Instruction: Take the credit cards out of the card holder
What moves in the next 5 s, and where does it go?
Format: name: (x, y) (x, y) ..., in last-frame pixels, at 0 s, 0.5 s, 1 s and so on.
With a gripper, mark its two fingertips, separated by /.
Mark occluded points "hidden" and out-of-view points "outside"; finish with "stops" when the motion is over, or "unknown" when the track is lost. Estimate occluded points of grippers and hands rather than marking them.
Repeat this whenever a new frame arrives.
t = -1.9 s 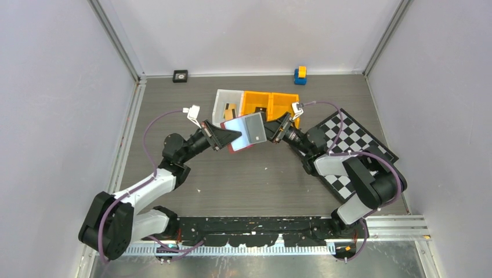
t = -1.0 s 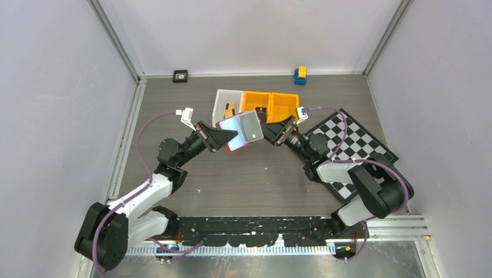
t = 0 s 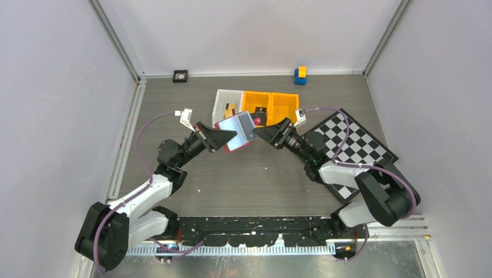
dark grey credit card: (247, 126) (248, 127) (253, 128) (253, 130) (250, 134) (245, 137) (247, 135) (247, 135) (248, 135) (247, 131) (246, 131)

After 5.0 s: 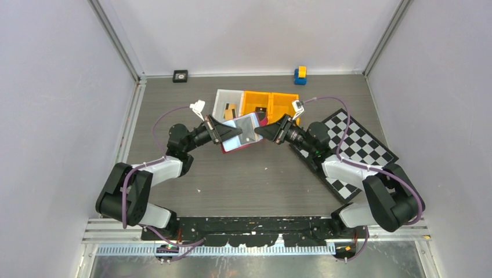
red card holder: (241, 133) (242, 135) (244, 135) (243, 135) (244, 136) (245, 140) (248, 140) (249, 147) (249, 149) stops
dark grey credit card: (246, 131) (248, 134) (249, 134) (248, 133) (248, 134) (249, 138) (253, 139) (254, 143) stops
robot's left gripper: (242, 131)/(242, 131) (244, 133)/(244, 133) (243, 133)/(244, 133) (243, 133)/(243, 133) (241, 135)/(243, 134) (242, 139)/(242, 138) (237, 142)/(242, 139) (247, 145)/(247, 145) stops
robot's right gripper: (254, 130)/(256, 130) (250, 135)/(252, 136) (258, 131)/(259, 131) (257, 131)/(257, 131) (257, 131)/(257, 131) (257, 136)/(257, 136) (260, 138)/(261, 138) (258, 144)/(259, 144) (258, 145)/(258, 144) (254, 146)/(255, 146) (251, 146)/(256, 145)

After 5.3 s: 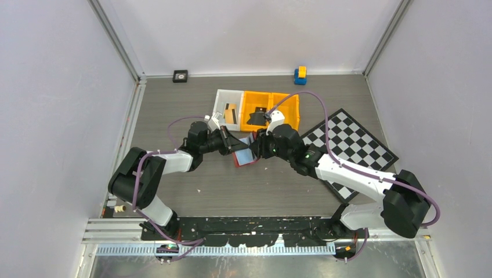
robot's right gripper: (250, 147)/(257, 145) (246, 148)/(257, 145) (249, 147)/(253, 145) (244, 149)/(259, 145) (242, 152)/(256, 148) (246, 150)/(255, 147) (250, 144)/(255, 143) (253, 142)/(255, 142) (250, 146)/(252, 146) (246, 149)/(252, 148) (245, 150)/(251, 149)

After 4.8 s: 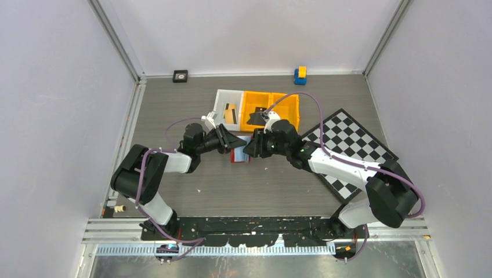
robot's left gripper: (245, 144)/(247, 142) (245, 143)/(246, 143) (243, 141)/(243, 140) (243, 140)/(243, 140) (242, 141)/(242, 140) (241, 141)/(241, 141) (240, 141)/(240, 140) (240, 138)/(240, 138) (240, 139)/(240, 139) (238, 138)/(240, 136) (237, 137)/(239, 133)
robot's right gripper: (244, 150)/(251, 149) (242, 150)/(253, 149) (245, 147)/(251, 146) (243, 148)/(256, 147) (240, 154)/(256, 152) (238, 152)/(253, 150) (238, 153)/(250, 151) (246, 148)/(250, 147) (252, 142)/(261, 143) (255, 141)/(256, 142) (259, 141)/(260, 142)

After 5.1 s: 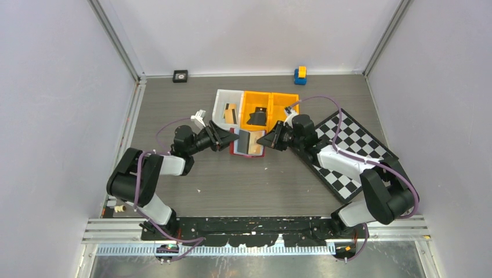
red card holder: (248, 142) (249, 143) (251, 144) (249, 144) (249, 144) (247, 144) (249, 140) (250, 138) (245, 139) (239, 139) (227, 137)
dark grey credit card: (244, 142) (244, 142) (246, 143) (244, 143) (243, 144) (243, 144) (246, 139) (245, 137) (247, 138) (250, 139) (259, 133)
robot's left gripper: (237, 138)/(238, 135) (234, 138)/(234, 138) (233, 142)/(236, 139) (235, 146)/(239, 143) (239, 146)/(240, 145) (240, 145)/(240, 145) (242, 141)/(242, 141) (242, 139)/(242, 139) (239, 140)/(239, 139) (233, 139)/(233, 139) (221, 138)/(221, 138)
robot's right gripper: (259, 142)/(260, 142) (261, 141)/(262, 141) (262, 142)/(263, 142) (261, 142)/(262, 142) (260, 141)/(266, 143) (261, 134)/(268, 135) (251, 138)/(255, 140) (250, 136)/(250, 136) (250, 136)/(250, 136) (254, 138)/(254, 138) (264, 136)/(264, 136)

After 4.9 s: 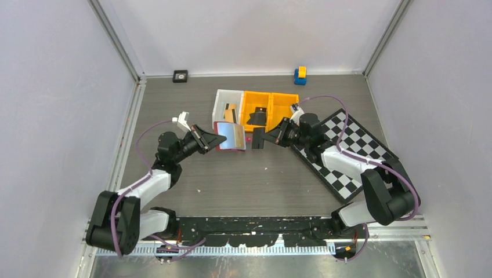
red card holder: (230, 137) (218, 137) stops
dark grey credit card: (258, 138) (259, 119) (258, 108) (257, 111) (258, 116) (258, 116) (260, 120) (258, 121) stops
robot's left gripper: (225, 137)/(225, 137) (215, 138)/(215, 138) stops
robot's right gripper: (262, 137)/(262, 137) (263, 120)/(263, 120) (259, 105)/(259, 106) (256, 107)/(258, 108) (261, 102)/(273, 106) (267, 113)/(278, 116) (270, 116)/(277, 118) (269, 117)/(276, 117) (270, 114)/(278, 115) (268, 118)/(275, 119) (263, 113)/(277, 115)

